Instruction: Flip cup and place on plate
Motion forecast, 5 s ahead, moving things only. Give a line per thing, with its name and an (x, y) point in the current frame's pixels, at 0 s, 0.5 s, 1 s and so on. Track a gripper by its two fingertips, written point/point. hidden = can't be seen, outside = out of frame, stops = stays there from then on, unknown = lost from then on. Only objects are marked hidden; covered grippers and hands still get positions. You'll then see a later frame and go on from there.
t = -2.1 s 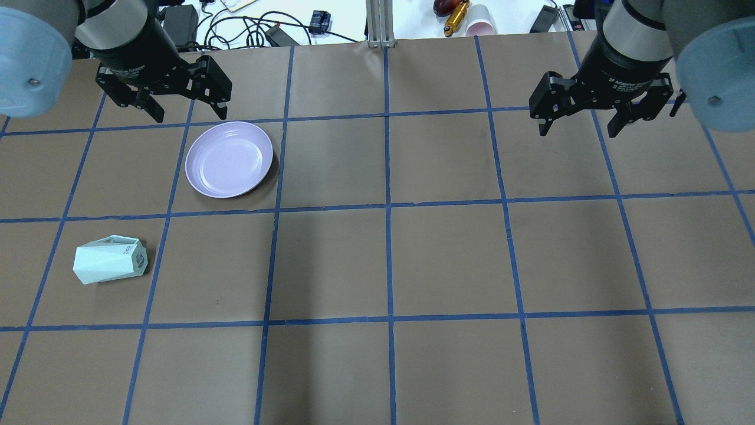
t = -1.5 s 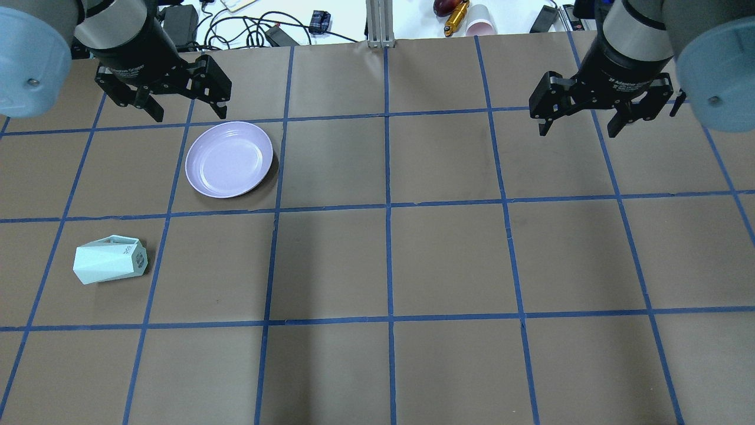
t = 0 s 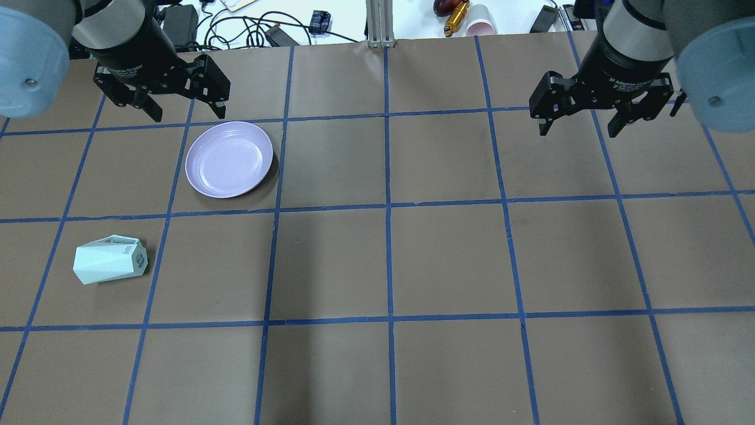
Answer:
left gripper: (158, 120)/(222, 118) (153, 118)/(216, 117) (139, 118)/(202, 116) (85, 133)/(144, 126) (31, 161)/(86, 151) (9, 183)/(57, 171) (6, 200)/(45, 186) (2, 217)/(33, 202) (16, 235)/(38, 218) (34, 246)/(47, 229) (49, 254)/(54, 236)

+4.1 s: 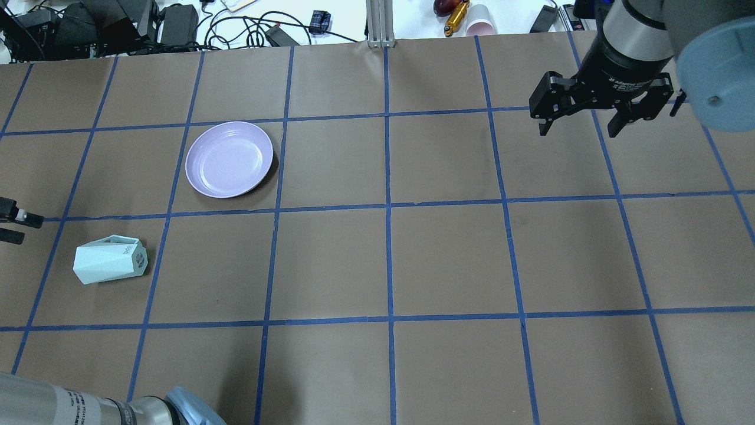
left gripper: (22, 240)/(43, 222) (37, 248)/(49, 231) (53, 254)/(55, 236) (68, 256)/(63, 240) (78, 260)/(73, 245) (87, 265)/(85, 249) (95, 267)/(95, 252) (100, 267)/(101, 254) (105, 264)/(106, 256) stops

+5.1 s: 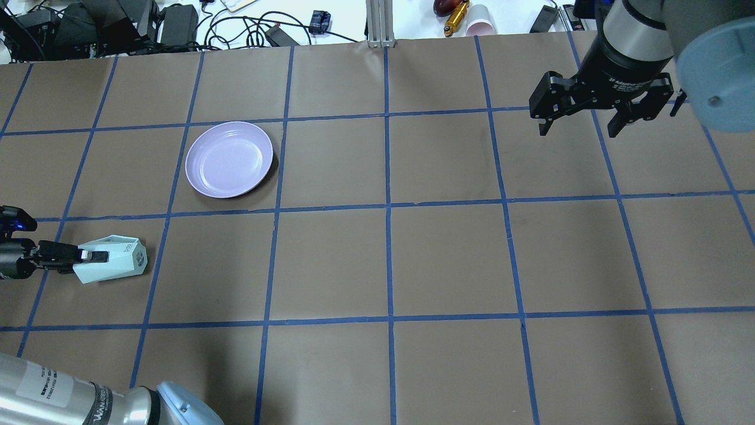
mint green faceted cup: (110, 259) (108, 262) (106, 256) (104, 247) (108, 229) (131, 197) (157, 169) (178, 158) (193, 149) (208, 144) (218, 149)
left gripper: (107, 261)/(108, 256) (106, 260)/(107, 255) (106, 254)/(107, 249) (105, 243)/(106, 240) (111, 225)/(114, 222) (139, 192)/(142, 189) (169, 164)/(173, 161) (192, 160)/(196, 157) (208, 155)/(213, 153) (221, 152)/(226, 151) (227, 158)/(232, 156)

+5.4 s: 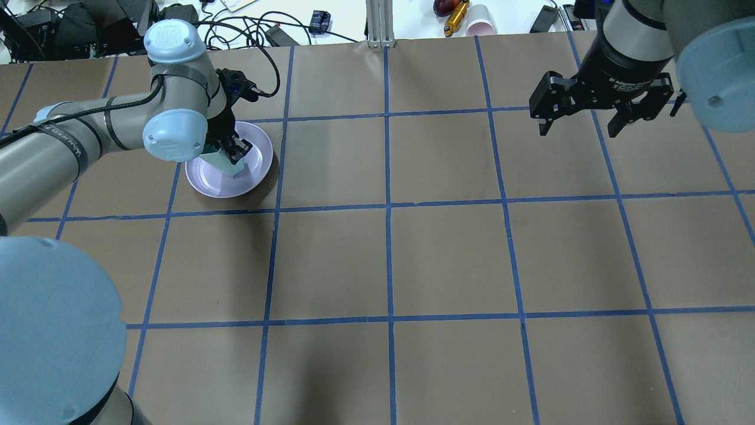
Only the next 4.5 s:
left gripper: (230, 163)/(236, 162) (224, 164)/(241, 166) (217, 166)/(245, 171) (211, 165)/(249, 174) (205, 154)/(249, 160) (193, 133)/(243, 140) (180, 114)/(236, 123) (165, 113)/(228, 115) (156, 117)/(222, 114) (155, 119)/(222, 115)

